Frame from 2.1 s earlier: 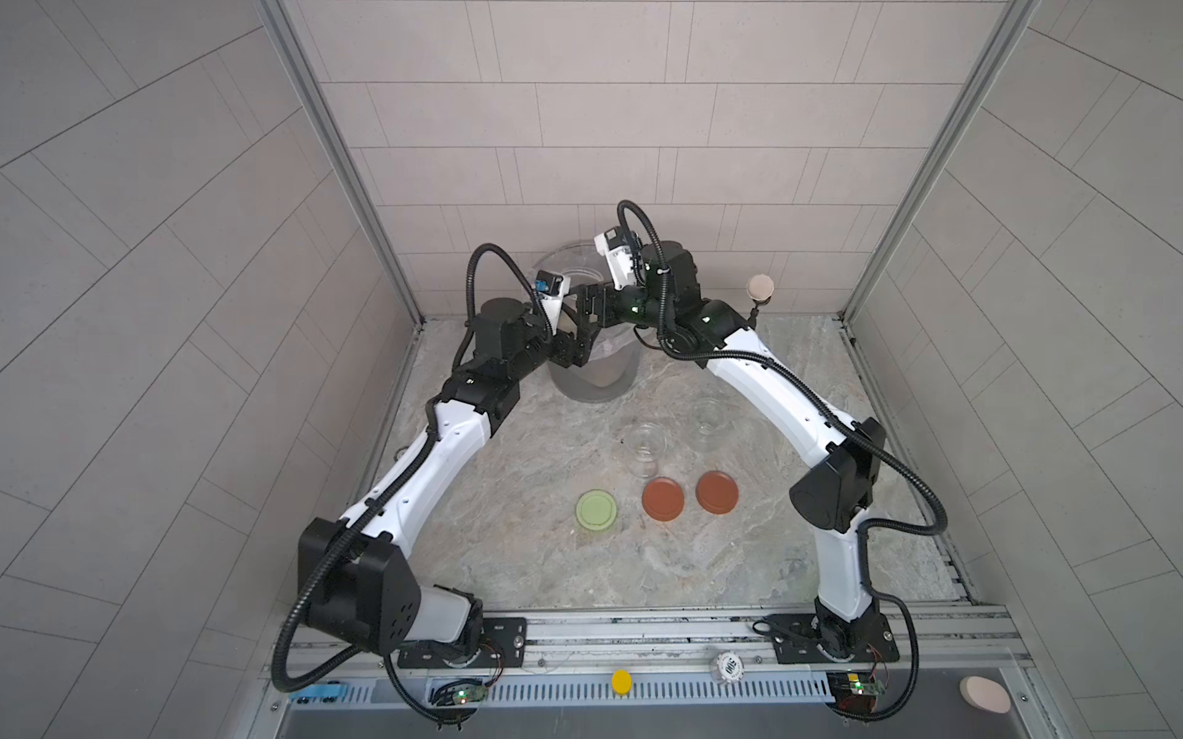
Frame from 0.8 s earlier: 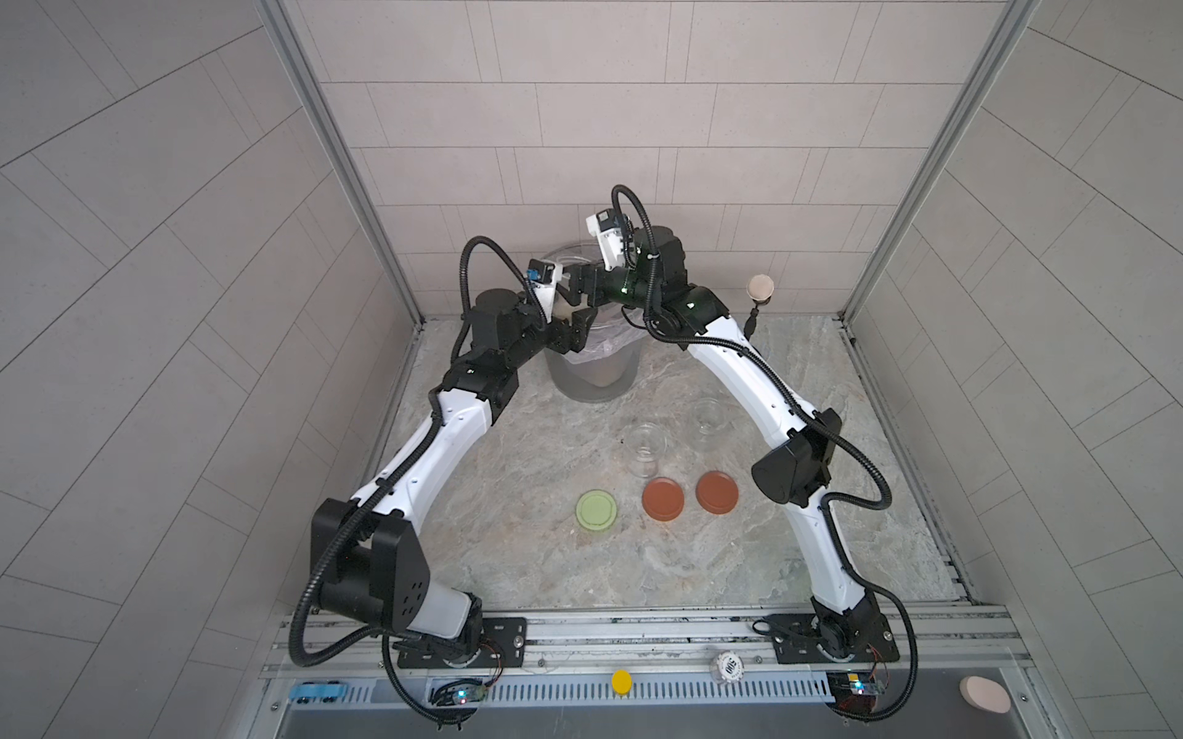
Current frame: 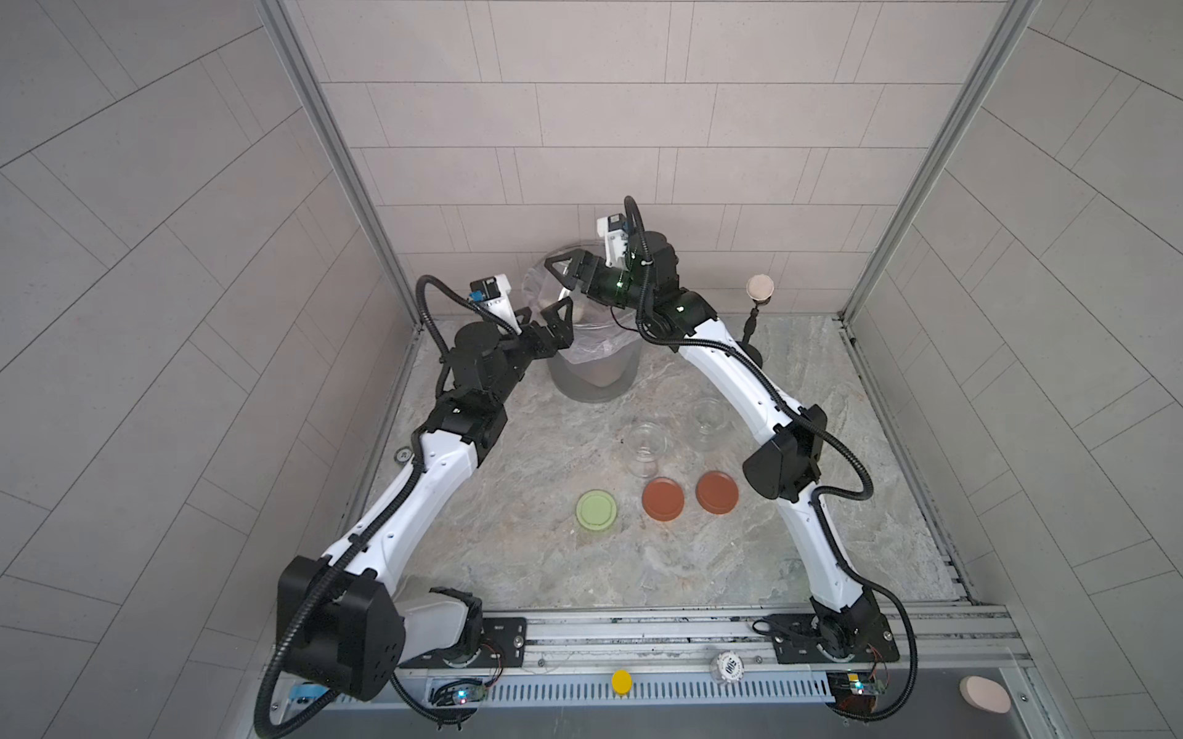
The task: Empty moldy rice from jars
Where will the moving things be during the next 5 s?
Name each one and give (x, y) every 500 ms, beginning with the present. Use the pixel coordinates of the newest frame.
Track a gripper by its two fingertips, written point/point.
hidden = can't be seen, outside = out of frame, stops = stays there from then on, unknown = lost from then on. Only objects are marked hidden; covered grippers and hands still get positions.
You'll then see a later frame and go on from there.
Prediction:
left gripper: (569, 299)/(534, 307) (559, 311)/(526, 316) (569, 315)/(534, 321) (577, 311)/(538, 314) (583, 296)/(541, 297) (583, 287)/(541, 293) (584, 283)/(542, 290) (587, 279)/(546, 286) (586, 276)/(545, 282) (581, 272)/(542, 279) (587, 267)/(552, 270)
right gripper: (545, 262)/(580, 296) (547, 254)/(585, 296) (547, 250)/(589, 297) (549, 248)/(590, 298) (552, 244)/(592, 299) (554, 243)/(593, 299) (555, 243)/(593, 299) (557, 241)/(593, 297) (561, 239)/(592, 291) (568, 242)/(591, 284) (589, 249)/(611, 282)

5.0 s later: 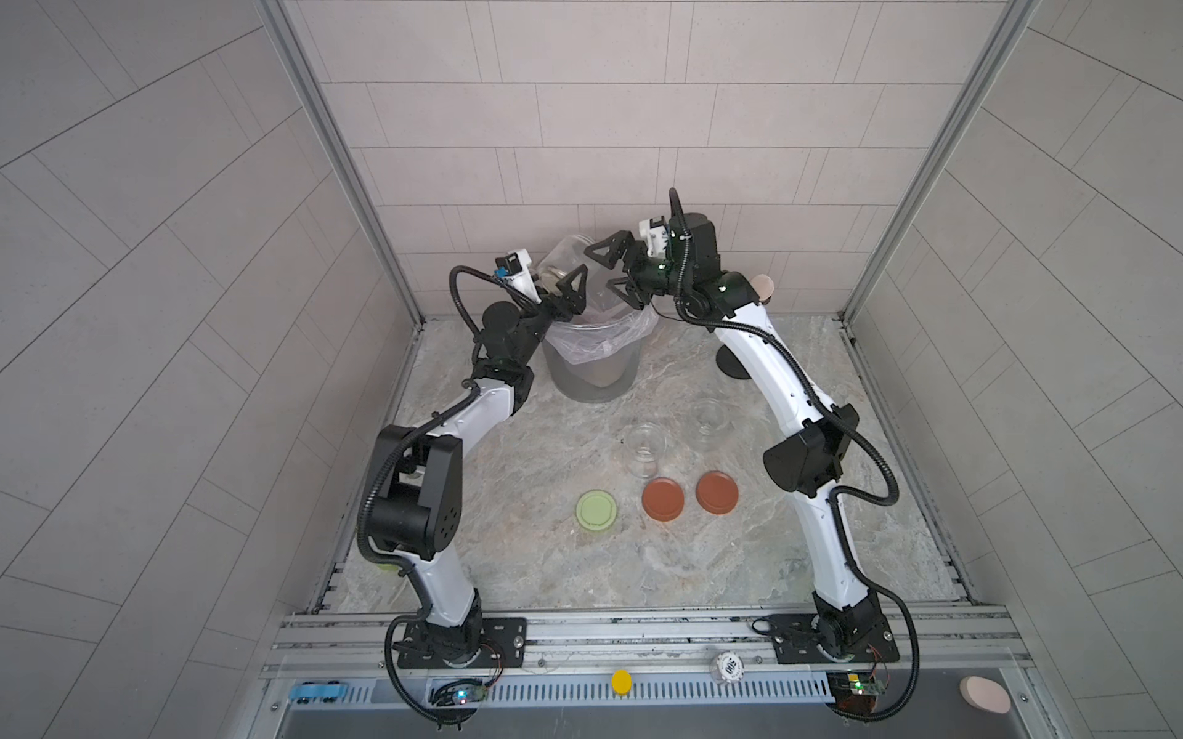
clear glass jar: (560, 266) (576, 276) (575, 282) (576, 296) (575, 307) (567, 313) (558, 317) (559, 314) (569, 303) stops
gray bin with plastic liner: (591, 323) (591, 323) (588, 325) (588, 325) (587, 327) (583, 333) (576, 339) stops
left gripper: (586, 266)/(551, 270) (596, 278)/(566, 275) (592, 276)/(574, 268) (597, 295)/(581, 284) (598, 312)/(584, 298) (589, 322)/(577, 305) (579, 327)/(568, 309) (579, 321)/(568, 304) (589, 305)/(577, 290) stops
right gripper: (586, 249)/(608, 283) (631, 241)/(658, 272) (667, 282)/(698, 303) (654, 288)/(682, 303) (637, 291)/(662, 301) (621, 292)/(645, 300) (614, 288)/(640, 299) (617, 287)/(643, 298) (626, 284)/(652, 296) stops

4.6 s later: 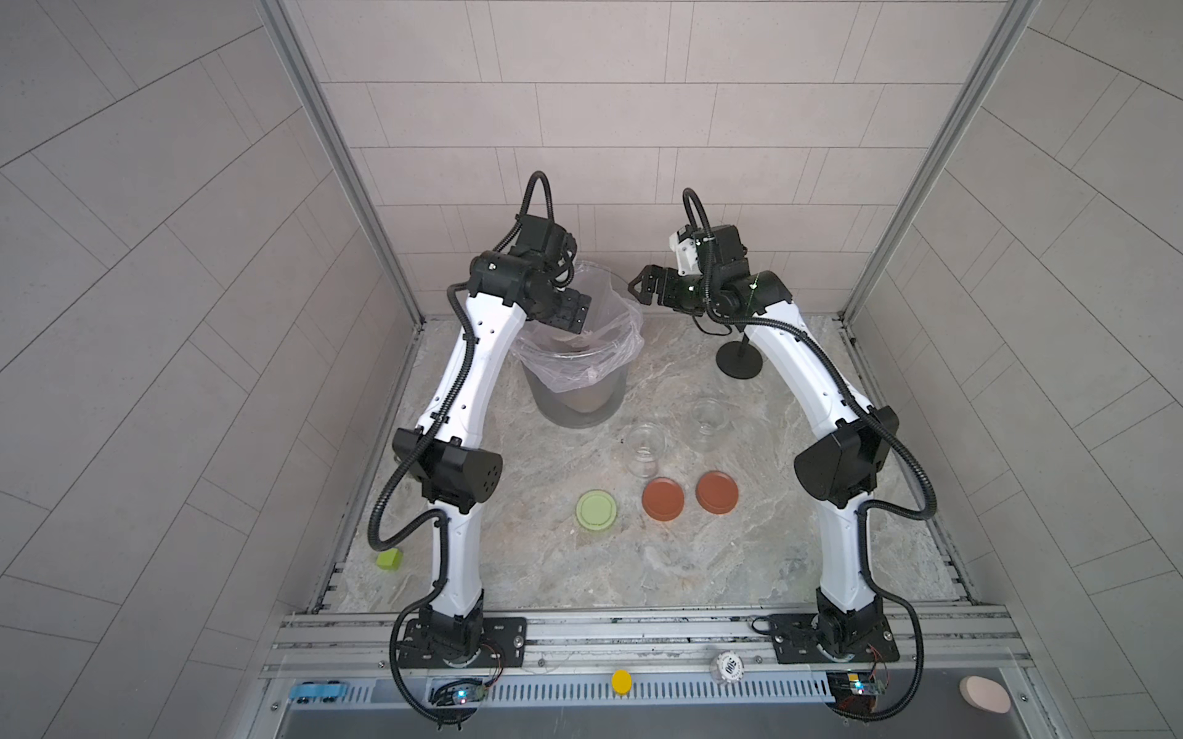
clear glass jar: (569, 307) (573, 309) (573, 296) (568, 287) (566, 297) (572, 309) (579, 311) (570, 303) (567, 293) (581, 298) (608, 312)
left gripper: (590, 309)/(577, 294) (595, 314)/(582, 298) (593, 296)/(576, 283) (585, 283)/(564, 272) (585, 297)/(567, 283) (593, 315)/(580, 298) (599, 316)/(586, 299) (588, 306)/(572, 293) (588, 294)/(560, 294) (599, 306)/(562, 308) (621, 330)/(579, 324)
right gripper: (628, 286)/(654, 297) (630, 282)/(656, 295) (634, 274)/(661, 287) (639, 271)/(667, 285) (640, 281)/(667, 295) (640, 294)/(667, 307) (645, 299)/(673, 312) (648, 303)/(676, 317) (644, 320)/(673, 338) (636, 332)/(667, 358) (631, 332)/(662, 367)

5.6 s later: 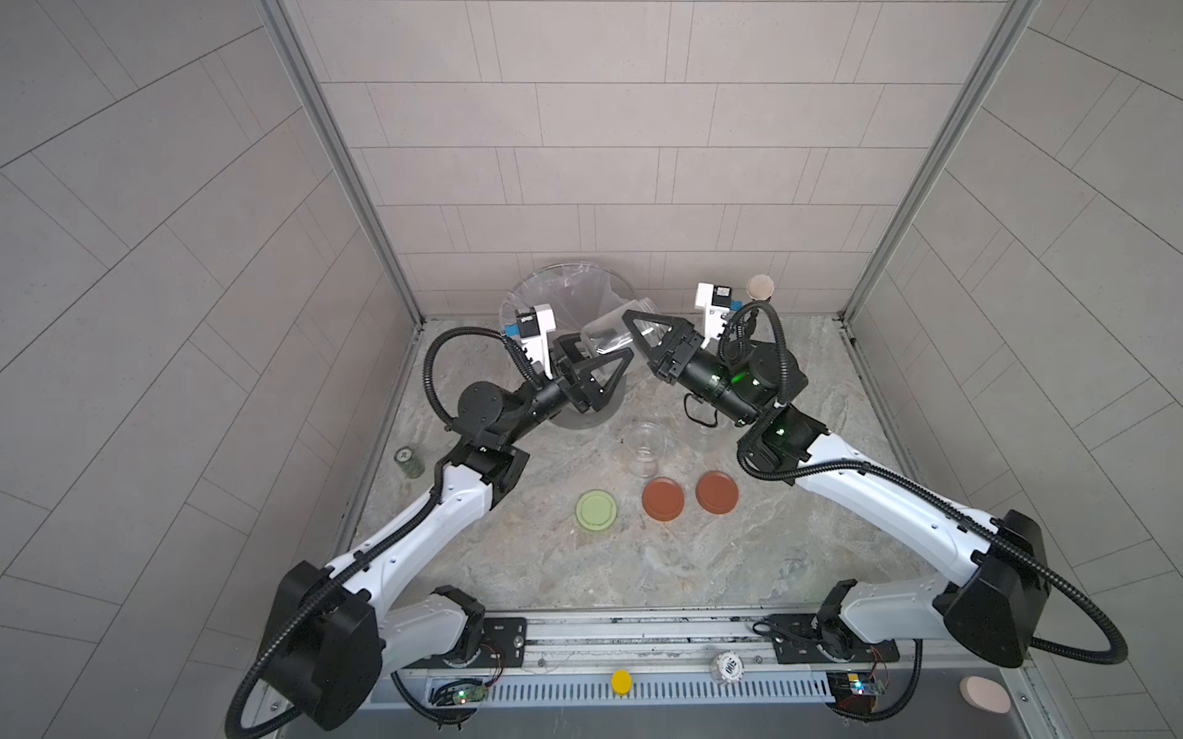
clear glass jar: (619, 331) (619, 333) (621, 338) (635, 353) (607, 405) (587, 462) (564, 475) (559, 467) stops
left gripper: (632, 349)/(591, 338) (634, 351)/(591, 340) (636, 355)/(593, 344) (611, 370)/(569, 361) (549, 404)/(518, 413) (506, 434)/(474, 449) (481, 445)/(446, 466) (476, 450)/(439, 467) (477, 455)/(440, 472) (471, 453)/(434, 470) (462, 438)/(423, 458)
right gripper: (623, 316)/(654, 362) (619, 314)/(651, 362) (617, 316)/(647, 362) (614, 337)/(638, 376) (578, 407)/(608, 442) (563, 470)/(593, 503) (540, 484)/(567, 515) (529, 470)/(558, 506) (530, 469)/(556, 506) (529, 465)/(556, 505) (540, 445)/(571, 488)

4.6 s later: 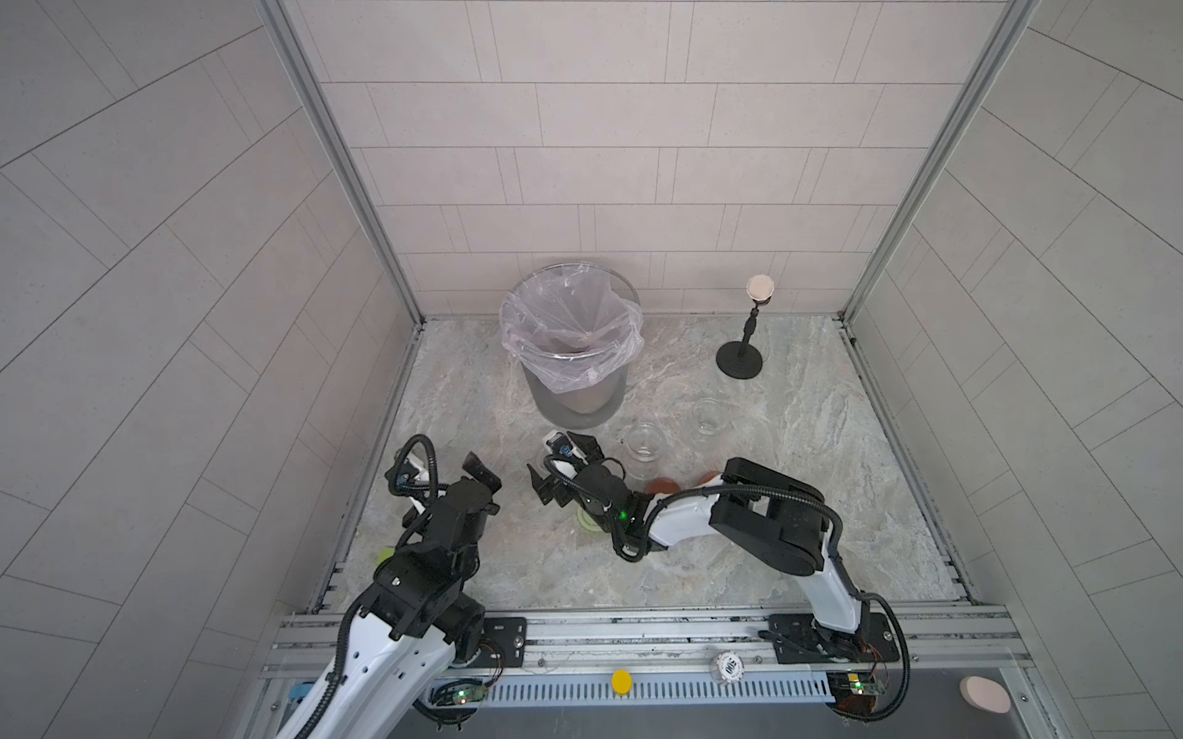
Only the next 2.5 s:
left gripper: (470, 453)/(433, 469) (465, 435)/(425, 451) (477, 420)/(435, 424) (488, 415)/(446, 434) (507, 420)/(457, 425) (512, 423)/(462, 425)
right gripper: (529, 464)/(556, 504) (549, 441)/(580, 483) (608, 417)/(639, 454) (706, 395)/(743, 412) (763, 414)/(825, 424) (771, 427)/(841, 432)

